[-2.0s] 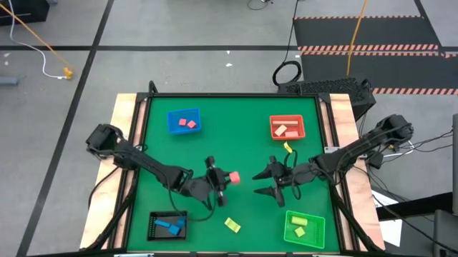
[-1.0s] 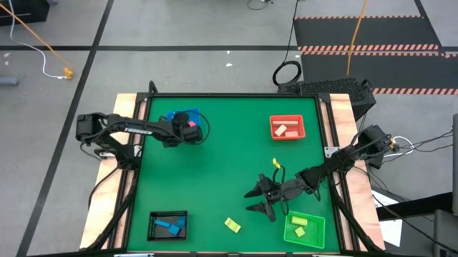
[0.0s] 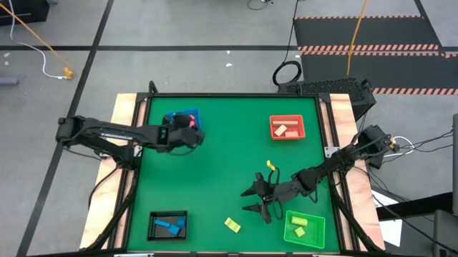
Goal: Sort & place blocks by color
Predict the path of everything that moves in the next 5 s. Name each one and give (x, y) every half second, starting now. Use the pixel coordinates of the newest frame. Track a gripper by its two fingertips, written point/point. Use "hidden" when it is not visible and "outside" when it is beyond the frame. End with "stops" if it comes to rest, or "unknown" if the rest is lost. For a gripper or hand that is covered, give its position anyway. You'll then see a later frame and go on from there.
yellow block: (233, 225) (233, 225) (233, 225) (233, 225) (236, 221) (243, 208) hidden hidden hidden hidden hidden
robot's left gripper: (190, 119)/(197, 123) (207, 149)/(211, 156) (206, 169)/(209, 179) (205, 174)/(207, 183) (205, 174)/(207, 183) (208, 179)/(210, 189) (213, 182)/(215, 191) (215, 176)/(218, 185) (215, 176)/(218, 185) (216, 175)/(219, 184) (196, 149)/(199, 158)
robot's right gripper: (242, 207)/(241, 195) (243, 218)/(240, 206) (235, 235)/(231, 223) (233, 234)/(230, 229) (231, 230)/(230, 229) (235, 219)/(235, 218) (264, 221)/(264, 220) (295, 241)/(296, 240) (299, 239)/(301, 234) (291, 234)/(291, 226) (274, 197)/(273, 188)

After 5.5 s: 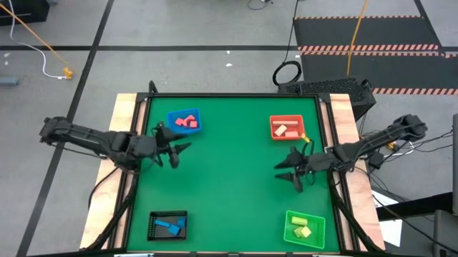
robot's left gripper: (187, 135)/(191, 143) (193, 145)/(193, 152) stops
robot's right gripper: (274, 176)/(274, 168) (275, 170)/(275, 162) (277, 167)/(276, 160) stops

